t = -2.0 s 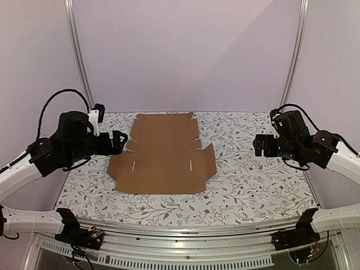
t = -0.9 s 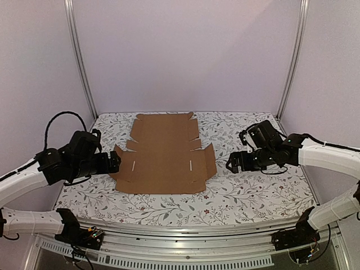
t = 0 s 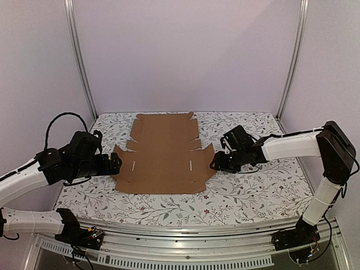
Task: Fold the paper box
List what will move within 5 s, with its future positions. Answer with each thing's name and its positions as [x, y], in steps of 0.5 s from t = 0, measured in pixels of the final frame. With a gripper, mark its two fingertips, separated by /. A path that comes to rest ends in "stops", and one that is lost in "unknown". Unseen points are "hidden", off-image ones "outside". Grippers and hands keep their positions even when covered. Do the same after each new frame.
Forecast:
brown cardboard box blank: [163, 154] [163, 154] [166, 157] [166, 154] [158, 142] [153, 125] [166, 142] [173, 157] [169, 173] [164, 180] [161, 181]
robot's left gripper: [99, 165]/[121, 162] [97, 162]/[119, 160] [97, 138]/[119, 136] [113, 112]/[135, 115] [128, 81]/[144, 93] [120, 72]/[127, 90] [108, 61]/[110, 81] [128, 74]/[137, 93] [154, 96]/[165, 117] [169, 106]/[174, 129] [181, 119]/[182, 131]
robot's right gripper: [211, 166]/[219, 168] [212, 169]/[212, 169] [217, 158]/[217, 158] [222, 139]/[222, 139] [225, 115]/[225, 115] [234, 106]/[234, 106] [240, 110]/[240, 110] [225, 121]/[225, 121] [215, 125]/[215, 125] [210, 127]/[210, 127] [208, 128]/[208, 128]

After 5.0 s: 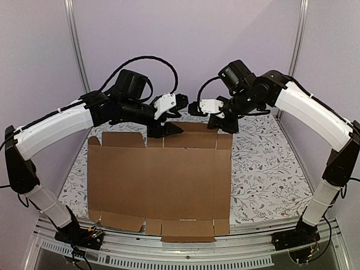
brown cardboard box blank: [161, 181] [161, 182] [161, 181] [160, 172] [164, 166] [166, 164] [168, 162] [170, 161] stops
robot's left gripper: [180, 117]/[182, 131] [185, 125]/[185, 127] [185, 124]/[185, 124] [178, 116]/[178, 116] [164, 104]/[164, 104] [161, 103]/[161, 103] [158, 101]/[158, 102] [157, 98]/[157, 98] stops
robot's right gripper: [208, 128]/[208, 128] [208, 128]/[208, 128] [209, 131]/[209, 124] [231, 120]/[237, 110] [233, 132]/[242, 128] [230, 138]/[233, 137] [229, 149]/[230, 149] [230, 153]/[230, 152] [232, 149]/[232, 149] stops

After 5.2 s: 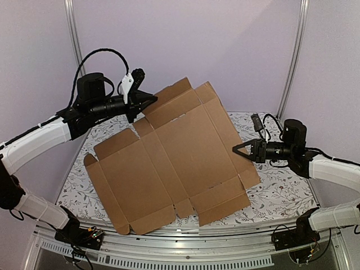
brown cardboard box blank: [172, 160] [172, 159] [186, 156] [196, 160] [194, 164] [193, 173] [189, 178] [187, 182] [187, 182] [186, 178] [178, 176]
robot's left gripper: [155, 98]/[155, 98] [154, 96]/[155, 98] [132, 85]/[143, 94] [117, 104]/[129, 108] [114, 126]/[124, 128] [118, 138]/[128, 139] [136, 133]/[145, 134] [136, 109]/[136, 109] [142, 124]/[142, 124] [151, 131]/[151, 131] [157, 130]/[157, 130]
robot's right gripper: [234, 149]/[234, 149] [233, 146]/[233, 146] [235, 125]/[235, 125] [238, 133]/[238, 133] [225, 128]/[225, 128] [217, 124]/[217, 124] [206, 131]/[206, 131] [204, 135]/[204, 135] [204, 134]/[204, 134] [206, 130]/[206, 130] [200, 133]/[200, 133]

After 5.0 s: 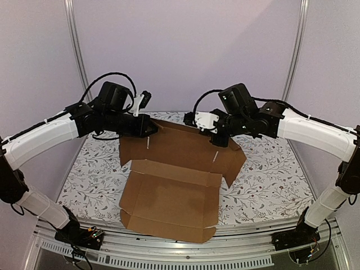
brown cardboard box blank: [178, 176] [172, 175] [168, 175] [171, 175] [170, 175] [167, 173] [163, 164] [159, 156] [168, 149] [173, 148] [174, 146]
robot's left gripper: [157, 130]/[157, 130] [159, 123]/[159, 123] [158, 123]/[158, 123] [144, 132]/[146, 132] [125, 142]/[127, 142] [109, 130]/[112, 130] [94, 120]/[98, 120] [94, 115]/[97, 116] [99, 123]/[100, 124] [111, 128]/[112, 130] [118, 129]/[119, 131]
robot's right gripper: [200, 133]/[200, 133] [197, 139]/[197, 139] [197, 132]/[197, 132] [206, 133]/[206, 133] [211, 135]/[211, 135] [212, 133]/[212, 133] [220, 128]/[220, 128] [234, 126]/[234, 126] [236, 122]/[236, 122] [238, 121]/[238, 121] [235, 113]/[235, 113]

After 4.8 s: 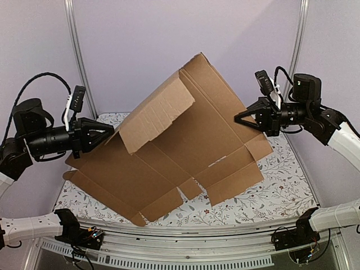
brown cardboard box blank: [173, 148] [175, 144] [180, 134] [182, 127] [172, 133] [171, 147] [173, 148] [172, 148] [171, 146] [169, 145] [168, 144]
robot's left gripper: [115, 129]/[115, 130] [122, 128]/[123, 130] [128, 126]/[129, 128] [130, 129]/[131, 131] [120, 114]/[122, 116] [112, 97]/[115, 99] [112, 97]/[117, 98] [111, 110]/[117, 112] [114, 115]/[115, 115] [119, 124]/[120, 125] [115, 122]/[115, 122]
robot's right gripper: [236, 118]/[236, 118] [235, 112]/[235, 112] [234, 112]/[234, 112] [237, 107]/[237, 107] [235, 112]/[235, 112] [233, 125]/[233, 125] [236, 128]/[236, 128] [236, 126]/[236, 126] [235, 125]/[235, 125] [230, 122]/[230, 122] [229, 120]/[229, 120]

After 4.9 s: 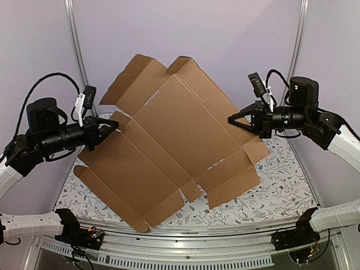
brown cardboard box blank: [168, 144] [168, 144] [168, 144] [165, 146] [164, 145] [164, 145] [165, 145] [167, 147] [169, 158] [179, 174] [185, 192]
robot's left gripper: [118, 124]/[118, 124] [106, 116]/[106, 116] [111, 117]/[111, 117] [105, 113]/[105, 113] [115, 118]/[115, 118] [123, 124]/[123, 124] [129, 125]/[129, 125] [131, 124]/[131, 124] [128, 135]/[128, 135] [122, 137]/[122, 137] [122, 145]/[122, 145]
robot's right gripper: [229, 120]/[229, 120] [229, 120]/[229, 120] [228, 121]/[228, 121] [227, 122]/[227, 122] [226, 119]/[226, 119] [223, 121]/[223, 121] [223, 121]/[223, 121] [224, 120]/[224, 120] [215, 128]/[215, 128] [212, 136]/[212, 136] [209, 143]/[209, 143]

